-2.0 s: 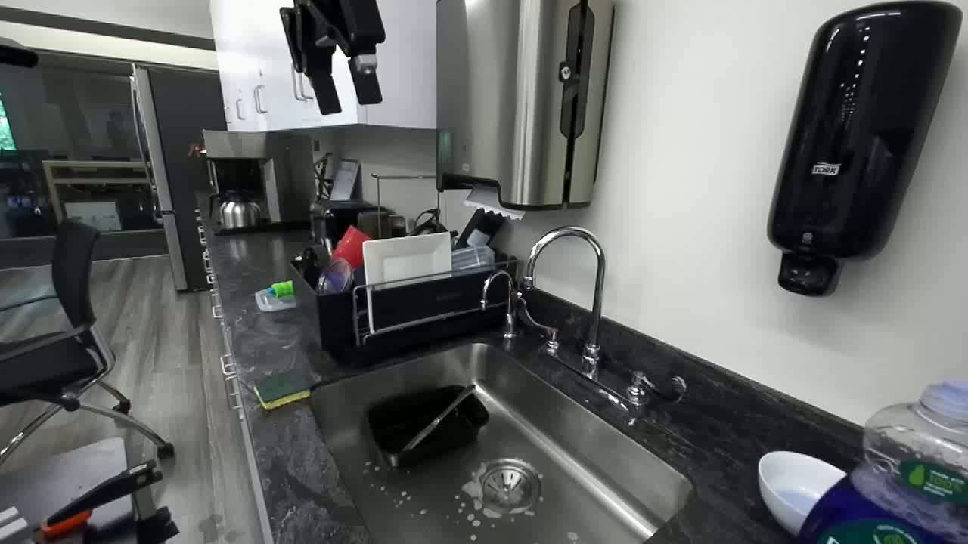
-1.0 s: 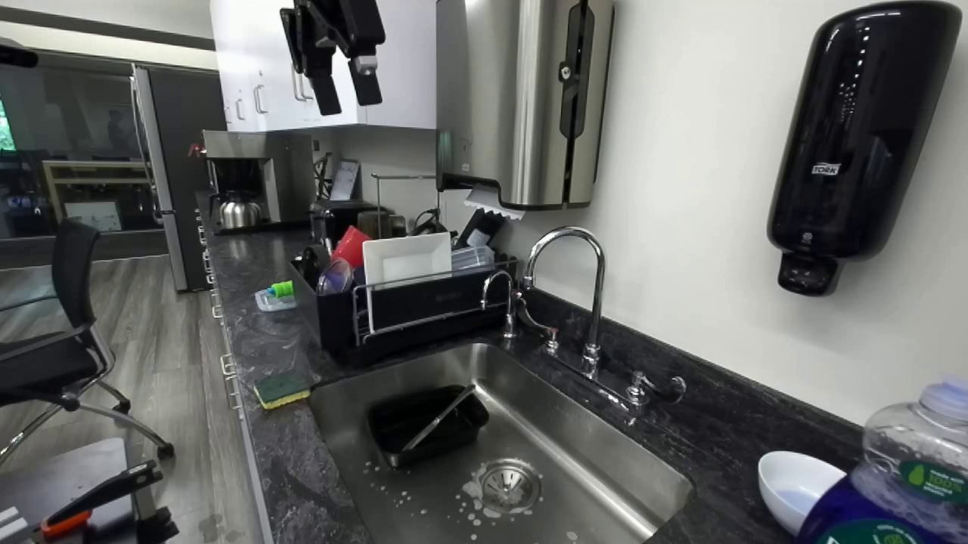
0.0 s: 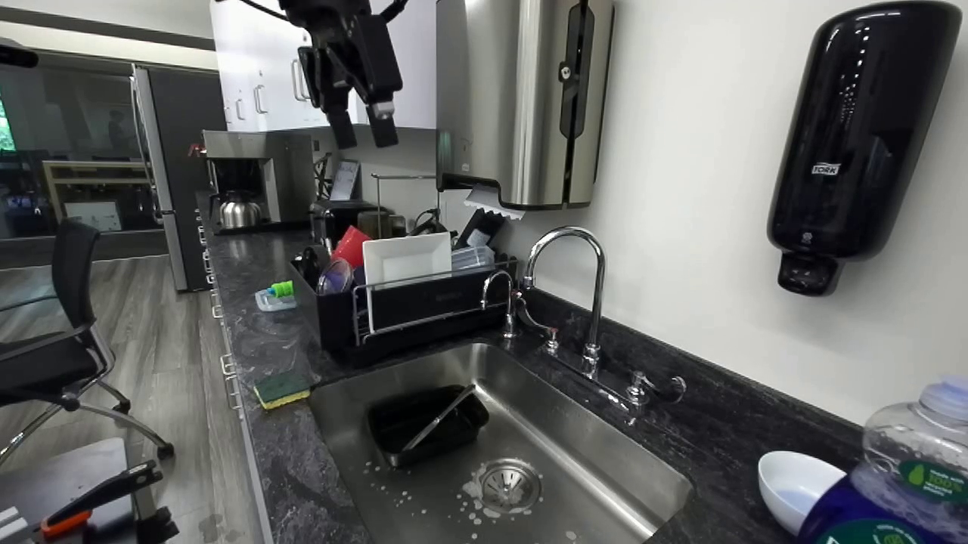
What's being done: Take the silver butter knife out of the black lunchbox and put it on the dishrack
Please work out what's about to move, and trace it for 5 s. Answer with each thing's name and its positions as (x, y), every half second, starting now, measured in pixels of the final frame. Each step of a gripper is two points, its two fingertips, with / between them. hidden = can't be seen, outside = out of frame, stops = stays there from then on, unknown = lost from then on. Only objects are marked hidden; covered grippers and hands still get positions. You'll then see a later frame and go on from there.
gripper: (391, 142)/(352, 146) (383, 223)/(345, 213) (390, 274)/(354, 257) (403, 331)/(369, 309) (409, 356)/(374, 334) (411, 353)/(375, 331) (402, 381)/(369, 352) (412, 413)/(381, 381) (430, 433)/(398, 402) (444, 449)/(411, 421) (456, 444)/(426, 419)

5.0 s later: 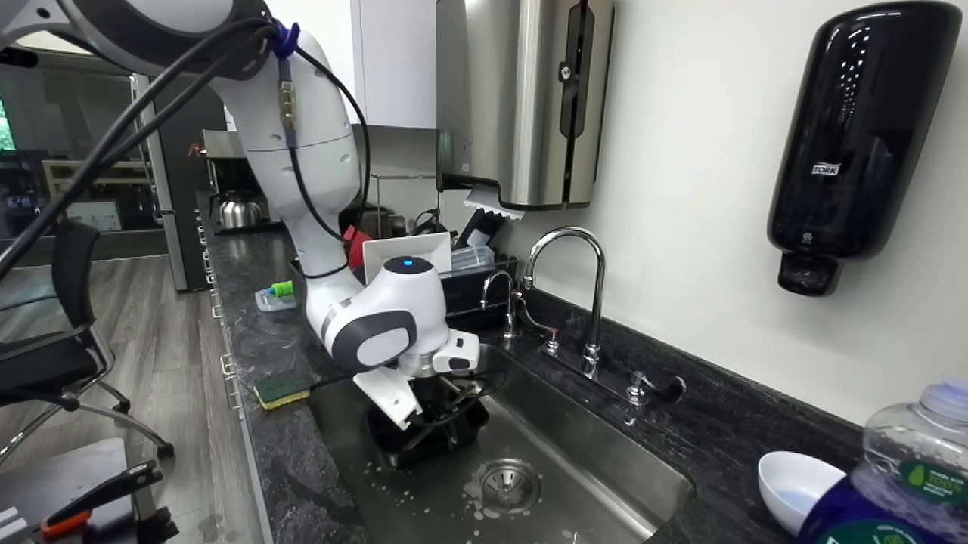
silver butter knife: (439, 419) (439, 419) (439, 419) (439, 419) (439, 420) (443, 428) (452, 438) (465, 447) (474, 454) stops
black lunchbox: (428, 425) (428, 425) (428, 425) (428, 425) (429, 427) (432, 436) (439, 445) (450, 453) (460, 460) stops
gripper: (456, 444)/(426, 419) (460, 448)/(433, 424) (461, 456)/(434, 432) (460, 460)/(434, 436) (468, 467)/(441, 442) (478, 480)/(449, 455) (491, 489)/(462, 463) (505, 495)/(474, 469) (521, 502)/(489, 476) (524, 506)/(491, 479) (503, 469)/(468, 447)

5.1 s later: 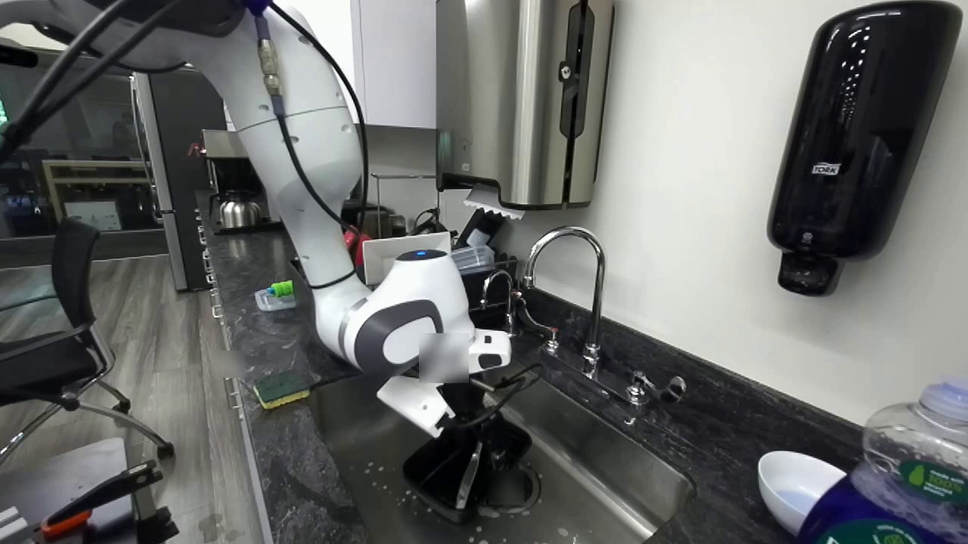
gripper: (498, 462)/(462, 441) (467, 433)/(430, 415) (453, 426)/(412, 409) (463, 433)/(419, 417) (466, 433)/(423, 418) (471, 432)/(428, 416) (471, 432)/(428, 416) (471, 431)/(428, 416) (473, 428)/(430, 414) (477, 430)/(433, 418) (484, 437)/(440, 427)

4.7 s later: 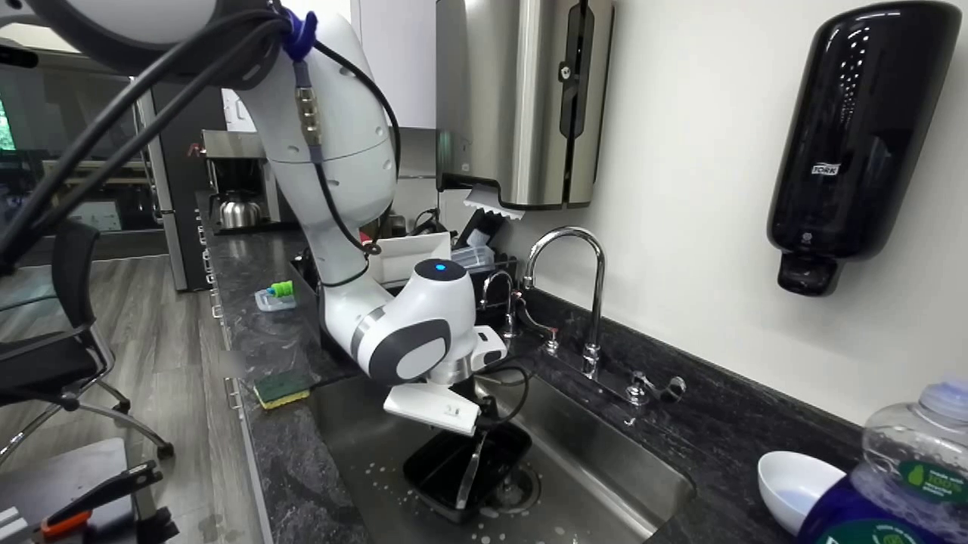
gripper: (479, 436)/(435, 425) (489, 436)/(444, 426) (490, 438)/(446, 429) (494, 437)/(449, 429) (486, 438)/(459, 433) (474, 436)/(472, 436) (481, 435)/(468, 433) (494, 431)/(457, 427) (498, 438)/(454, 433) (494, 441)/(464, 438) (485, 440)/(478, 439)

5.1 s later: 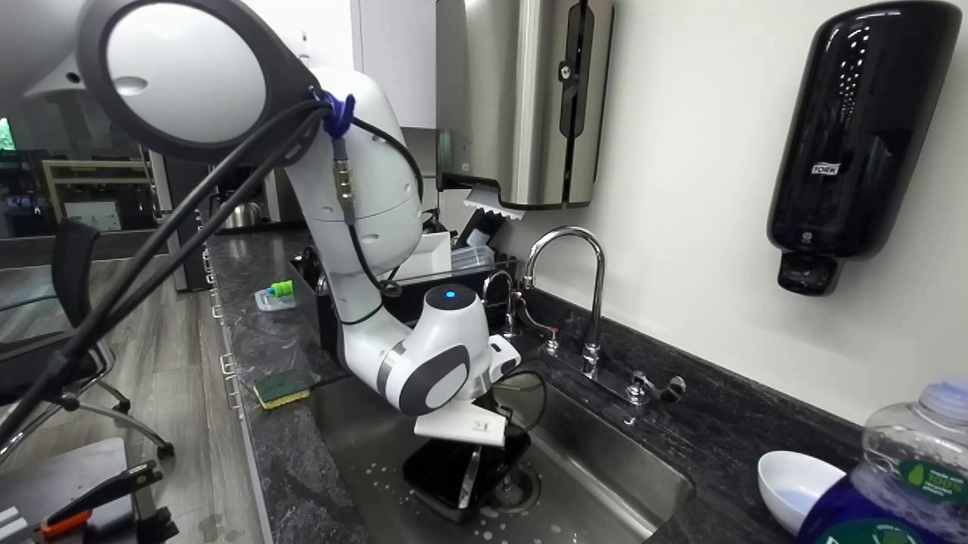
silver butter knife: (476, 456) (471, 448) (465, 439) (459, 430) (446, 419) (432, 410) (424, 403) (419, 401) (414, 398) (413, 395) (409, 386)
gripper: (485, 439)/(478, 438) (488, 433)/(481, 432) (487, 419)/(481, 419) (469, 404)/(463, 404) (456, 393)/(449, 393) (443, 382)/(437, 381) (436, 373)/(430, 372) (436, 369)/(429, 368) (429, 365)/(422, 364) (428, 363)/(421, 362) (428, 356)/(421, 354)

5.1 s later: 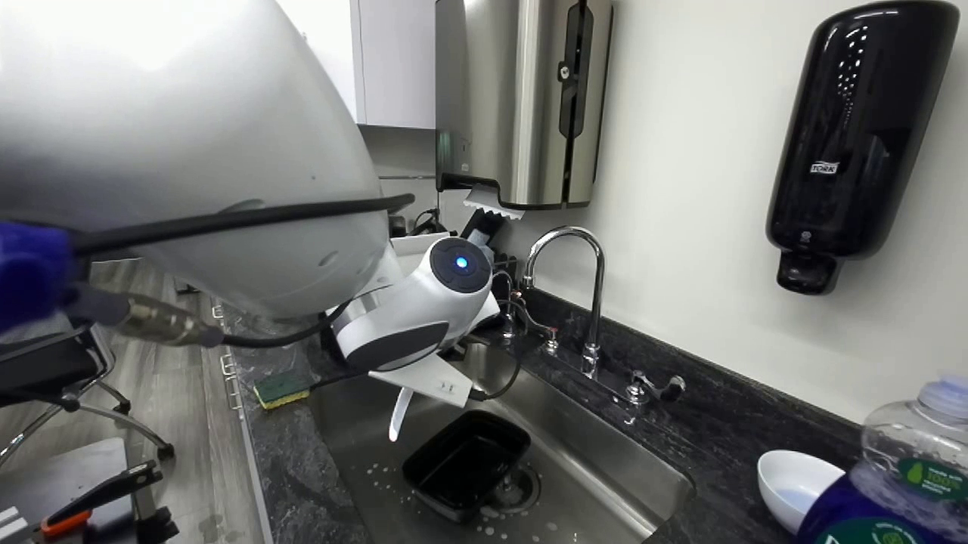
silver butter knife: (408, 385) (402, 374) (395, 363) (388, 353) (380, 348) (373, 340) (369, 323) (366, 301) (361, 287) (360, 271) (360, 261)
gripper: (428, 355)/(421, 353) (424, 343)/(418, 340) (417, 335)/(410, 332) (400, 322)/(394, 320) (389, 318)/(382, 317) (385, 309)/(379, 307) (382, 291)/(376, 289) (377, 269)/(370, 267) (372, 255)/(365, 254) (370, 240)/(363, 239) (373, 232)/(366, 230)

